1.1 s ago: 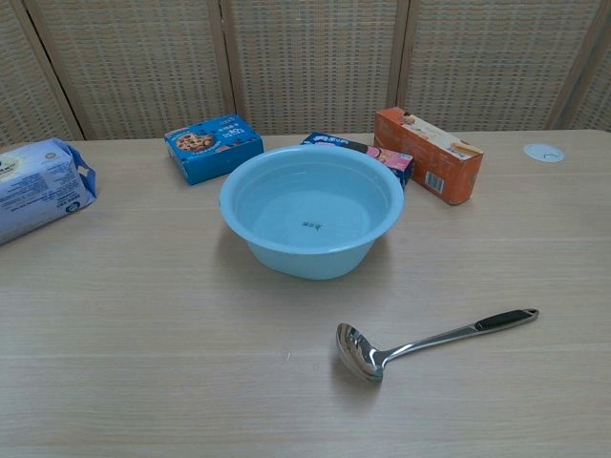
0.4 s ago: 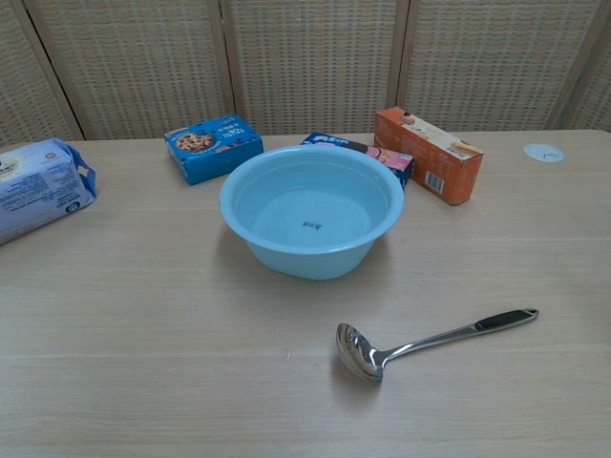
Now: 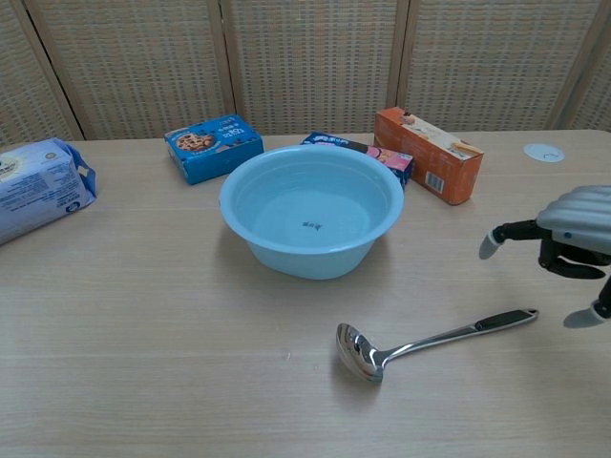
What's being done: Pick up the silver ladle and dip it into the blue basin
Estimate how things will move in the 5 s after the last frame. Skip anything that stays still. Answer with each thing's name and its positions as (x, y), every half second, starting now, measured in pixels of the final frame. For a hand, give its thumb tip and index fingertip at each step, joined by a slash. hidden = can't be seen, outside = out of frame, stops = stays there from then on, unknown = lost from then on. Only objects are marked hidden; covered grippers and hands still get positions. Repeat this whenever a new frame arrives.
silver ladle with black grip: (430, 342) (430, 342) (430, 342) (430, 342) (430, 342) (432, 347) (440, 329) (448, 269) (435, 201) (389, 160) (348, 162)
robot hand: (567, 323)/(483, 255) (514, 323)/(469, 286) (495, 328)/(462, 305) (490, 340)/(463, 320) (487, 335)/(469, 321) (489, 330)/(474, 320) (504, 307)/(488, 297) (520, 255)/(503, 242) (511, 187)/(496, 177) (454, 140)/(444, 134) (399, 140)/(392, 134)

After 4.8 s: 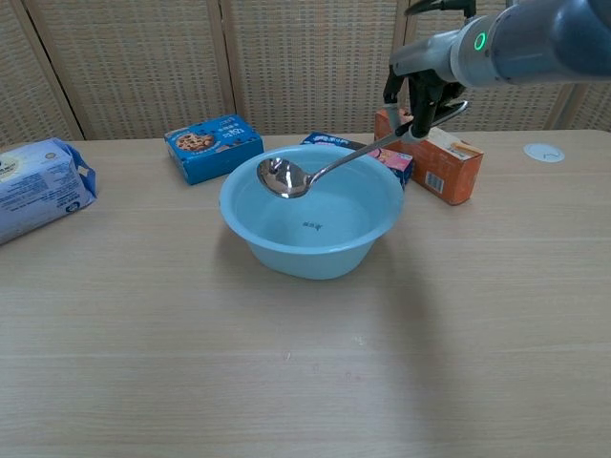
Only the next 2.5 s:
silver ladle with black grip: (349, 157) (345, 170) (344, 184) (342, 199) (342, 201) (351, 175)
robot hand: (403, 136)/(396, 131) (394, 146)/(386, 139) (389, 158)/(381, 151) (387, 174)/(379, 167) (388, 178)/(381, 170) (397, 159)/(392, 153)

